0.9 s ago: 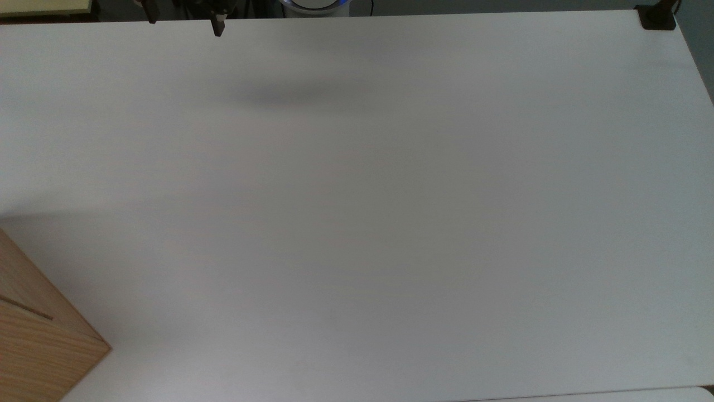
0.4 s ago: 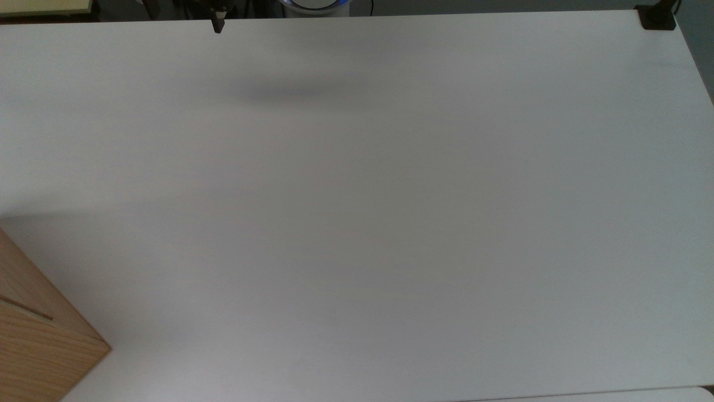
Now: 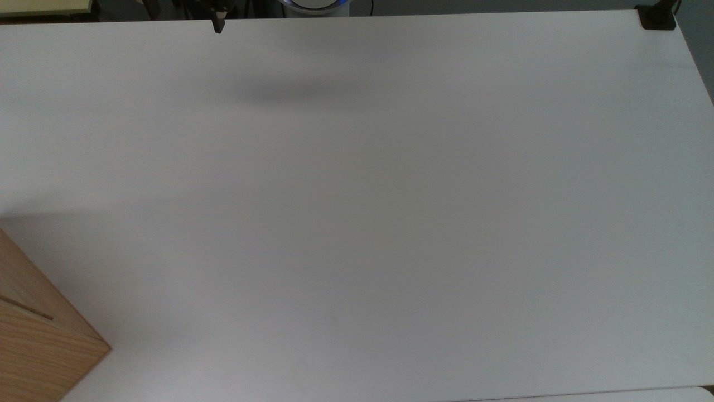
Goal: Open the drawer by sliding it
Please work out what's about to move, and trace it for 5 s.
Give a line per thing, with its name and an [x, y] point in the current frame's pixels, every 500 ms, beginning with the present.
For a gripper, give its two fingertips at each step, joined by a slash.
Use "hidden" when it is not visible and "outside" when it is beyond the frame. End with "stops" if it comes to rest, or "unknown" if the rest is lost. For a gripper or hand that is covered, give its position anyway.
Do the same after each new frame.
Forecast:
wooden drawer with black handle: [13, 288] [13, 288] [13, 288] [13, 288] [13, 288] [13, 288] [17, 282] [27, 243] [53, 207] [67, 188] [68, 189]
gripper: [159, 17]/[217, 30] [140, 19]/[199, 34] [67, 99]/[137, 96] outside/[34, 154] outside outside outside [23, 159]/[36, 159] [101, 121]/[112, 121] [124, 99]/[161, 99] [207, 40]/[272, 47]

